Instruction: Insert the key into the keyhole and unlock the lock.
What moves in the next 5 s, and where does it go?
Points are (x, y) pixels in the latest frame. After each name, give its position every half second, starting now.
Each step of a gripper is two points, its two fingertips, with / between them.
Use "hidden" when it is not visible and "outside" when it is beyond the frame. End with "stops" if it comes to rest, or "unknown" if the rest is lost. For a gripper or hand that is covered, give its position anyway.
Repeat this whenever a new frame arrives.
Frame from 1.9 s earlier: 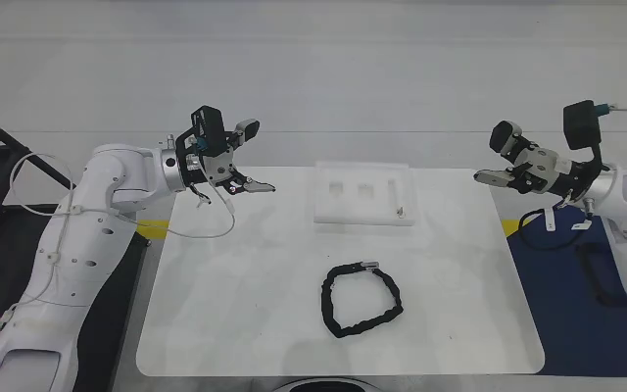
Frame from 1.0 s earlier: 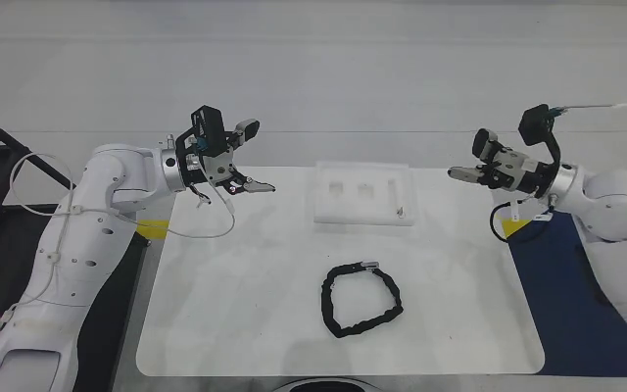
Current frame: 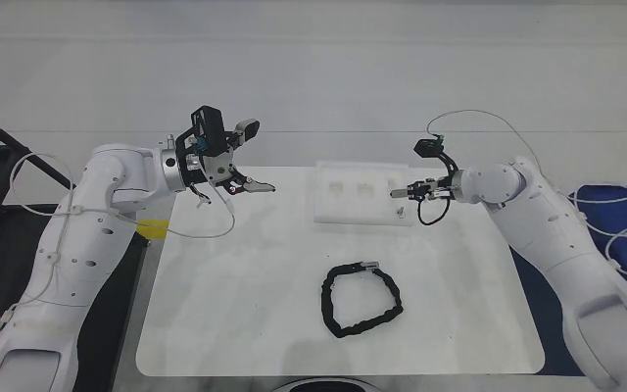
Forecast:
small metal key: (401, 212) (401, 212) (401, 212) hidden hidden hidden hidden hidden hidden (404, 206) (415, 207)
robot's right gripper: (390, 196)/(423, 191) (387, 195)/(421, 192) (381, 203)/(415, 201) (374, 213)/(408, 208) (380, 213)/(406, 209) (387, 213)/(402, 212) (390, 214)/(402, 214) (395, 215)/(396, 215) (400, 211)/(401, 211) (398, 200)/(398, 200) (400, 203)/(400, 203)

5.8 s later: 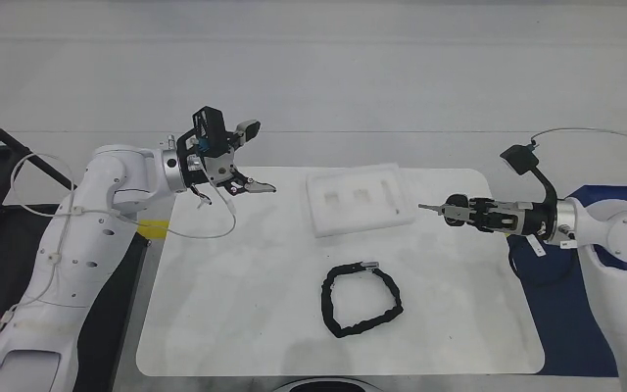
black sleeved chain lock: (361, 299) (361, 299) (361, 299) (361, 299) (361, 299) (361, 299) (361, 299) (361, 299) (361, 299) (363, 288) (370, 275)
robot's left gripper: (260, 124)/(276, 194) (315, 178)/(317, 239) (341, 212)/(335, 266) (342, 213)/(335, 266) (353, 223)/(350, 277) (365, 238)/(360, 290) (369, 248)/(365, 289) (371, 256)/(368, 284) (370, 266)/(370, 268) (379, 250)/(379, 251) (395, 240)/(394, 242)

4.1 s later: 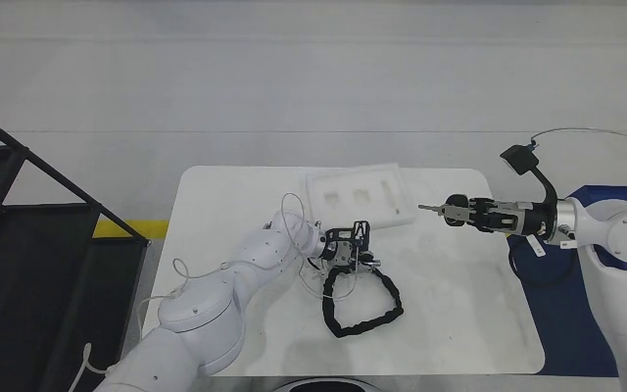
small metal key: (432, 208) (432, 208) (438, 221) (440, 243) (440, 249) (439, 252) (434, 251) (432, 246) (430, 242) (428, 240) (427, 238)
black sleeved chain lock: (361, 298) (363, 285) (371, 272) (375, 258) (374, 255) (374, 255) (379, 253) (381, 255) (382, 256) (382, 251) (383, 249)
robot's left gripper: (372, 264)/(372, 266) (383, 245)/(383, 247) (395, 240)/(394, 242) (393, 239)/(393, 242) (393, 237)/(392, 239) (385, 244)/(385, 247) (392, 234)/(392, 236) (394, 232)/(394, 234) (393, 241)/(394, 243) (396, 234)/(396, 237) (398, 236)/(399, 238)
robot's right gripper: (440, 211)/(440, 211) (440, 211)/(440, 211) (444, 223)/(444, 223) (447, 247)/(448, 247) (449, 249)/(449, 248) (450, 253)/(450, 253) (444, 248)/(444, 248) (443, 245)/(442, 245) (440, 241)/(440, 241) (436, 245)/(436, 245) (436, 239)/(436, 239)

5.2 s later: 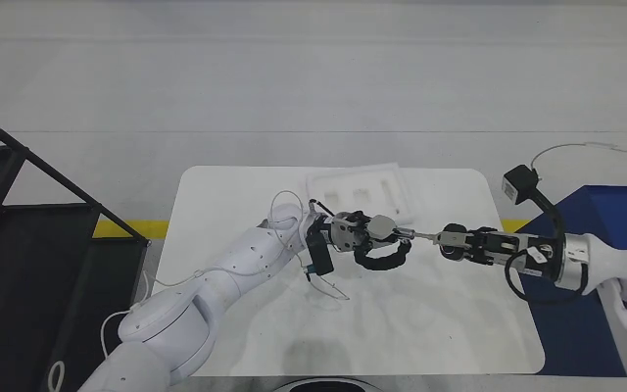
small metal key: (426, 236) (425, 235) (423, 235) (421, 232) (401, 269) (393, 287) stops
black sleeved chain lock: (383, 249) (382, 248) (385, 250) (383, 250) (368, 264) (361, 272) stops
robot's left gripper: (398, 235)/(398, 237) (398, 233)/(398, 235) (401, 235)/(401, 238) (400, 234)/(400, 236) (399, 226)/(399, 226) (380, 221)/(380, 221) (351, 197)/(356, 256) (353, 217)/(354, 281) (365, 213)/(368, 276) (351, 198)/(356, 256) (328, 203)/(331, 258)
robot's right gripper: (435, 238)/(436, 238) (432, 238)/(433, 238) (431, 236)/(431, 237) (423, 230)/(431, 240) (443, 267)/(452, 243) (440, 250)/(444, 236) (440, 249)/(444, 236) (440, 249)/(444, 236) (440, 249)/(444, 236) (420, 264)/(432, 227) (399, 271)/(410, 224)

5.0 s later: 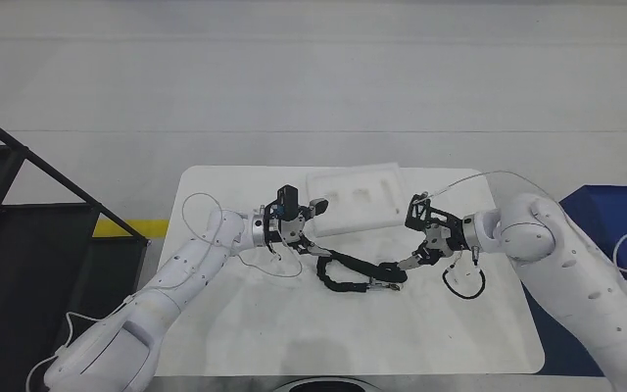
small metal key: (393, 287) (393, 287) (393, 287) (393, 287) (385, 286) (375, 284) (373, 283) (377, 281) (384, 277) (384, 272) (388, 273)
black sleeved chain lock: (361, 272) (361, 272) (361, 272) (361, 272) (355, 272) (348, 271) (347, 271) (357, 270) (361, 267) stops
robot's left gripper: (328, 203)/(331, 258) (324, 205)/(327, 260) (324, 205)/(327, 260) (324, 205)/(327, 260) (324, 205)/(327, 260) (324, 205)/(328, 260) (324, 205)/(327, 260) (331, 215)/(332, 272) (344, 234)/(339, 294) (357, 244)/(346, 303) (365, 261)/(360, 289)
robot's right gripper: (399, 271)/(410, 224) (399, 275)/(410, 228) (402, 281)/(403, 229) (392, 290)/(383, 243) (383, 281)/(378, 264) (370, 277)/(369, 273) (360, 278)/(360, 274) (363, 270)/(362, 266) (367, 263)/(367, 259) stops

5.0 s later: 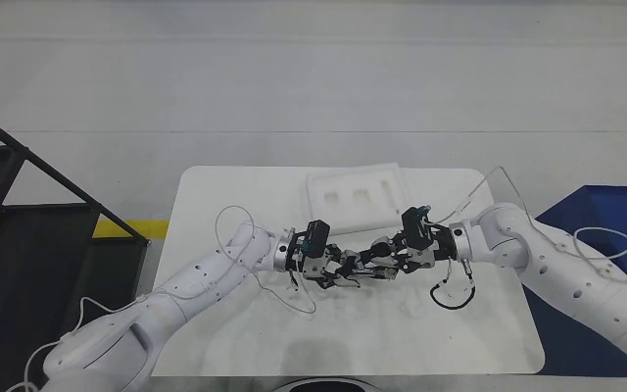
small metal key: (388, 273) (390, 279) (391, 272) (390, 257) (389, 243) (386, 235) (386, 232) (384, 235) (382, 238) (371, 223) (364, 213)
black sleeved chain lock: (365, 265) (367, 266) (365, 263) (358, 256) (351, 249) (344, 240) (346, 240) (345, 242) (345, 243) (335, 233) (326, 225)
robot's left gripper: (365, 261)/(360, 289) (368, 270)/(366, 278) (371, 270)/(370, 278) (366, 247)/(365, 254) (361, 231)/(361, 238) (357, 222)/(357, 228) (360, 222)/(360, 228) (359, 224)/(359, 230) (356, 223)/(356, 230) (346, 210)/(346, 217) (335, 200)/(335, 205)
robot's right gripper: (369, 259)/(369, 255) (372, 264)/(372, 260) (380, 277)/(377, 235) (392, 281)/(386, 214) (397, 281)/(394, 213) (389, 253)/(390, 226) (380, 235)/(380, 234) (372, 236)/(372, 235) (377, 253)/(374, 219) (380, 259)/(377, 213) (361, 263)/(381, 201)

